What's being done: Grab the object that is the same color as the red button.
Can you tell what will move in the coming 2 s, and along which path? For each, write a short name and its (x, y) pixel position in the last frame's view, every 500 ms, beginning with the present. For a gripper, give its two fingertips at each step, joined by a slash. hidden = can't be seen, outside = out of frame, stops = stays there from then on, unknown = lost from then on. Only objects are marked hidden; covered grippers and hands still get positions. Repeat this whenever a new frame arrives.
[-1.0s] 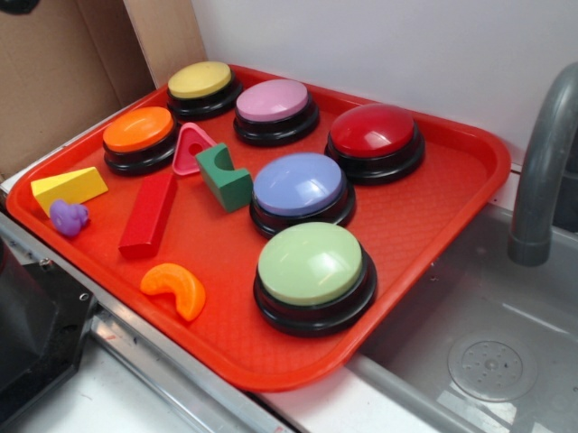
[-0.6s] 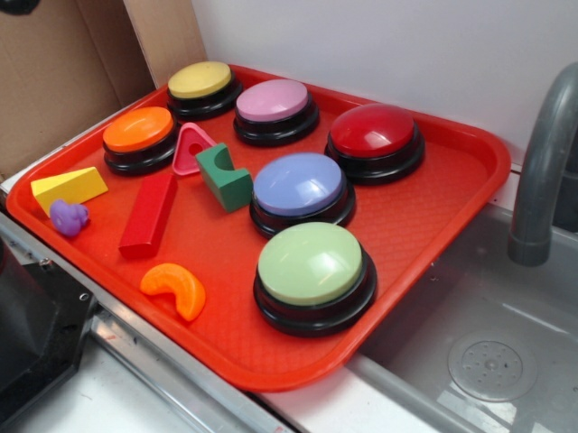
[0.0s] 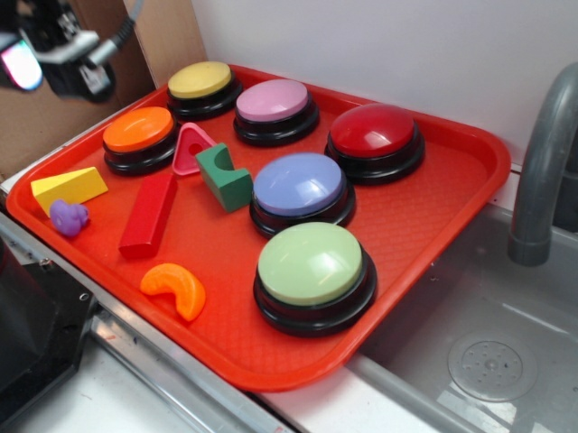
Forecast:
red rectangular block: (148, 216) (148, 216) (148, 216) (146, 216) (131, 216)
robot's right gripper: (39, 86)/(98, 92) (73, 181)/(145, 178) (103, 225)/(170, 218) (121, 236)/(183, 225) (124, 224)/(169, 221)

